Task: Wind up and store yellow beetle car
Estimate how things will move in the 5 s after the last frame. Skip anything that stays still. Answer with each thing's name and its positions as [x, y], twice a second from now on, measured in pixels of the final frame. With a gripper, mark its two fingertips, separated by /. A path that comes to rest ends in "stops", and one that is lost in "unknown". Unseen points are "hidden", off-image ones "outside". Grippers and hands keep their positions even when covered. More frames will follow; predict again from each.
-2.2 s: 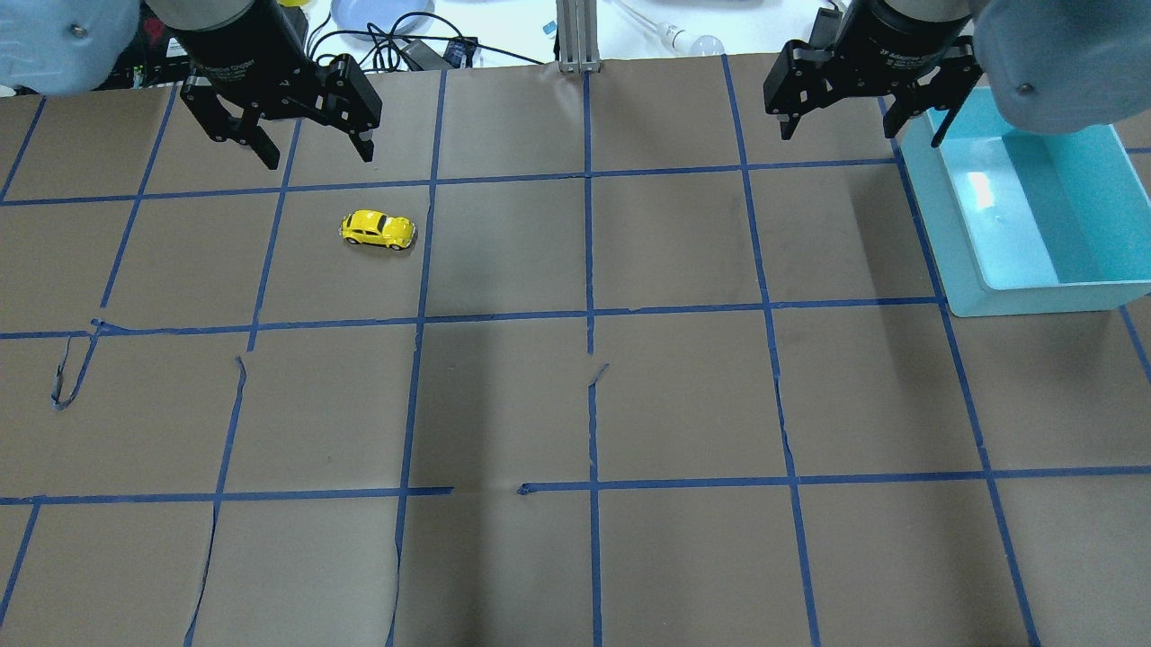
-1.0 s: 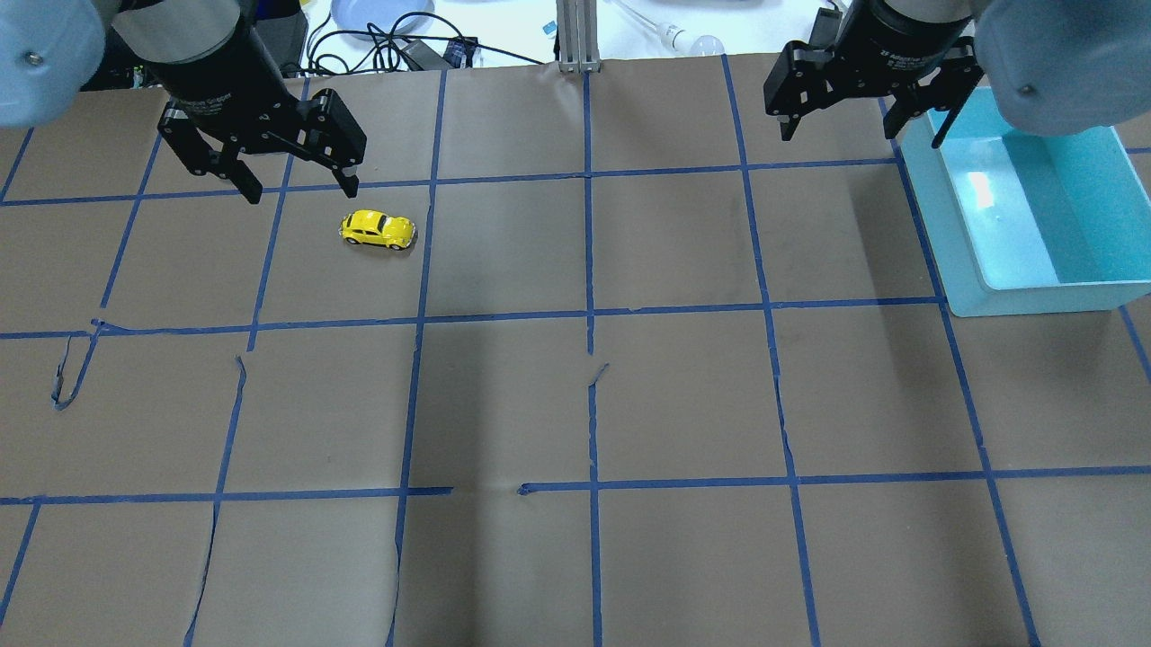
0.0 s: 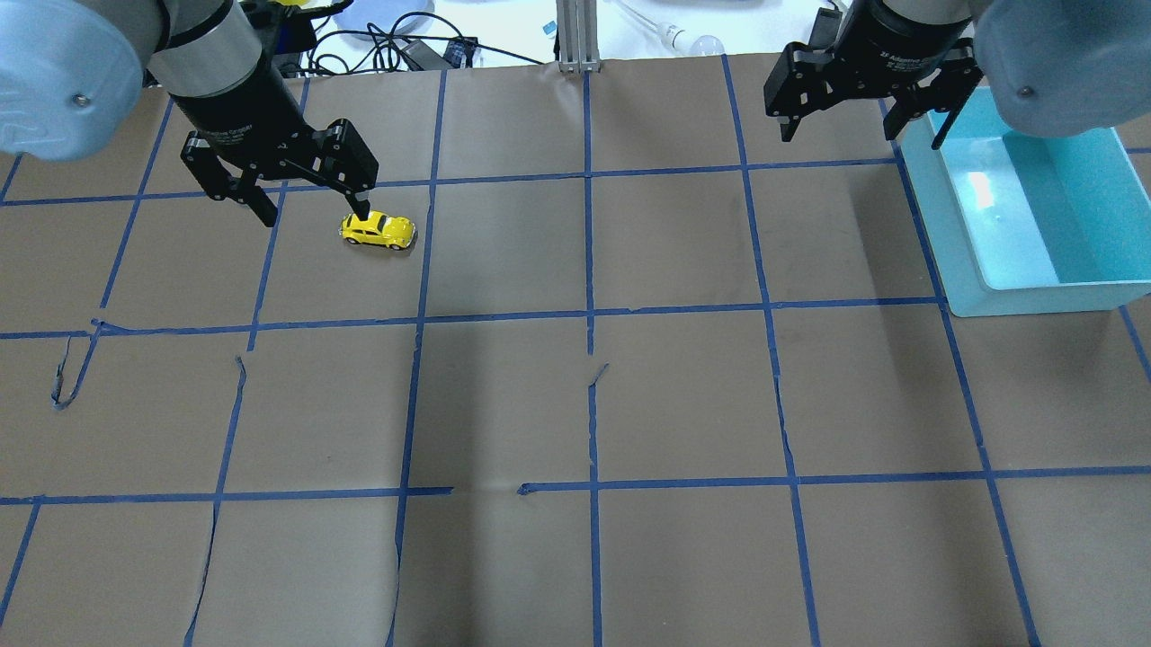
robot's left gripper: [280, 221]/[364, 214] [284, 216]/[366, 209] [290, 199]/[371, 188] [304, 192]/[375, 154] [323, 206]/[376, 158] [345, 223]/[376, 169] [359, 237]/[381, 186] [369, 243]/[386, 194] [371, 250]/[387, 202] [365, 249]/[379, 205] [371, 235]/[378, 212]

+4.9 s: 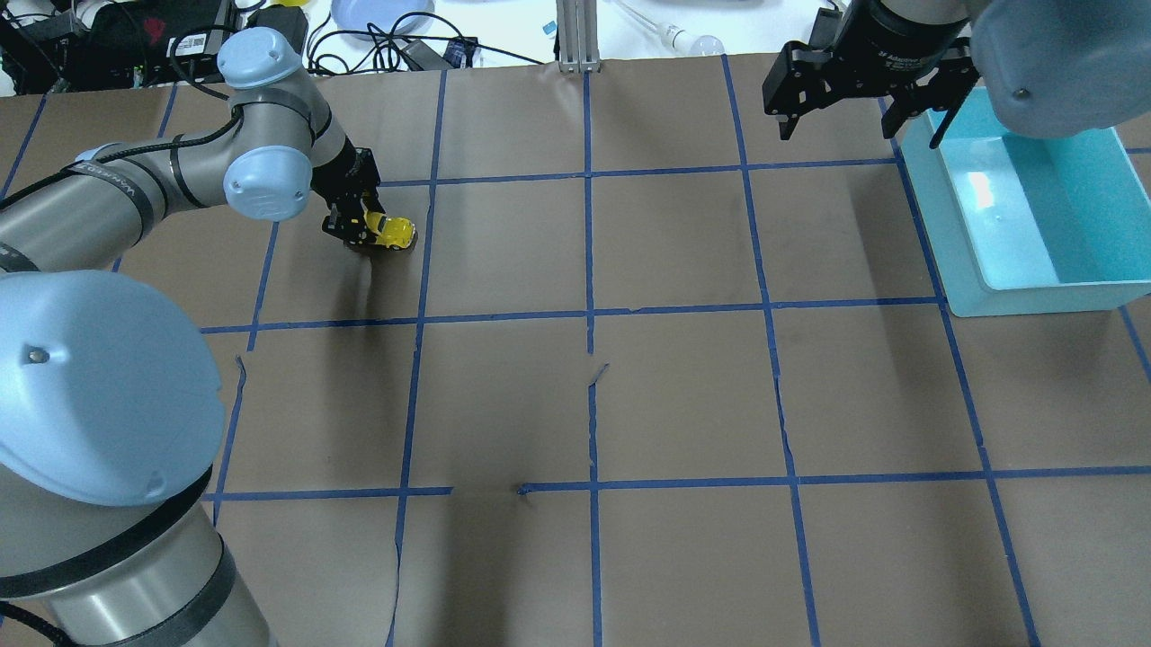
yellow beetle toy car: [378, 230] [398, 215] [441, 209] [455, 214] [464, 219] [433, 222] [401, 224] [365, 228] [326, 234] [376, 237] [471, 239]
robot's left gripper: [371, 238]/[378, 214] [389, 223]/[394, 199] [437, 218]/[437, 194] [455, 220]/[455, 197] [461, 228]/[463, 204] [436, 231]/[438, 207] [401, 233]/[404, 210] [362, 237]/[367, 214] [323, 242]/[328, 219] [284, 252]/[289, 229] [271, 248]/[282, 201]

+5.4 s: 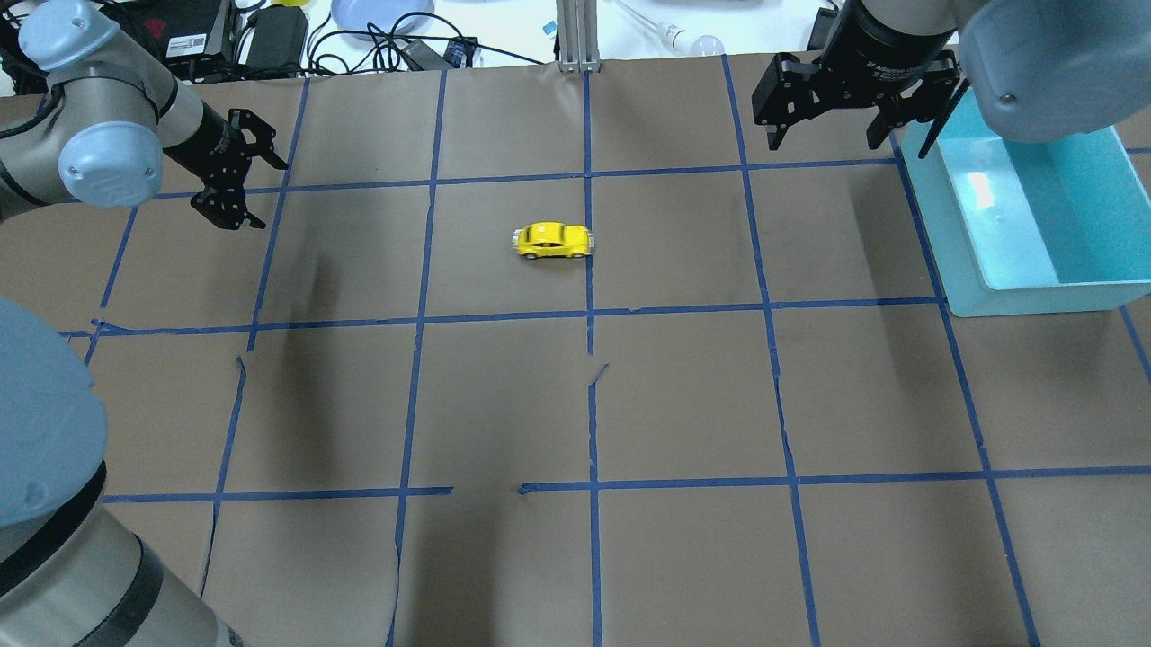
yellow beetle toy car: [552, 241] [773, 245] [833, 254] [863, 259] [863, 259] [863, 259] [863, 259] [866, 251] [875, 229] [884, 206] [948, 155]
robot's left gripper: [260, 223]/[281, 169] [198, 160]/[260, 122] [192, 84]/[273, 69] [234, 103]/[319, 97] [246, 136]/[332, 132] [255, 163]/[339, 160] stops
robot's right gripper: [777, 141]/[868, 140] [777, 144]/[868, 142] [778, 145]/[869, 144] [791, 148]/[876, 129] [827, 191]/[897, 157] [855, 223]/[891, 176] [870, 259]/[871, 206] [881, 268]/[863, 217] [875, 269]/[859, 232] [876, 249]/[866, 224] [947, 167]/[935, 140]

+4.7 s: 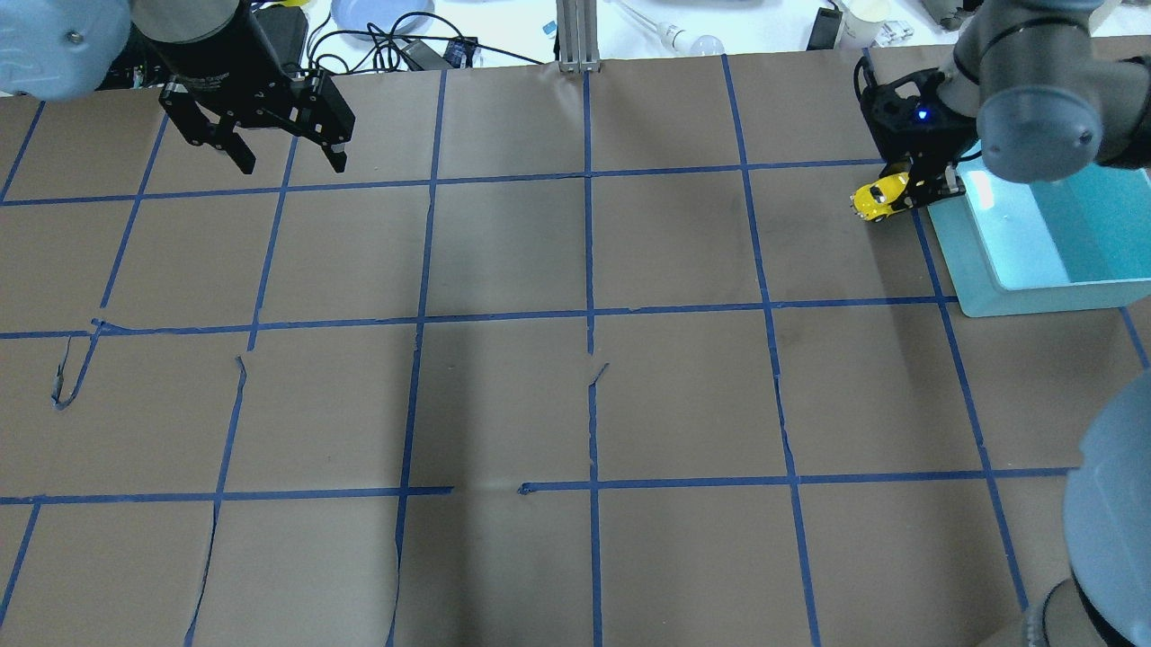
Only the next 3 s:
yellow beetle toy car: [888, 196] [989, 161] [1018, 182] [1020, 203] [1021, 216] [1019, 223] [1018, 230]
robot's right gripper: [894, 215]/[883, 189] [1013, 159]/[1002, 132] [1029, 187]/[1022, 162] [1031, 202]/[1023, 178] [1037, 227]/[1027, 200] [1069, 200]/[1062, 145] [963, 154]/[979, 95]

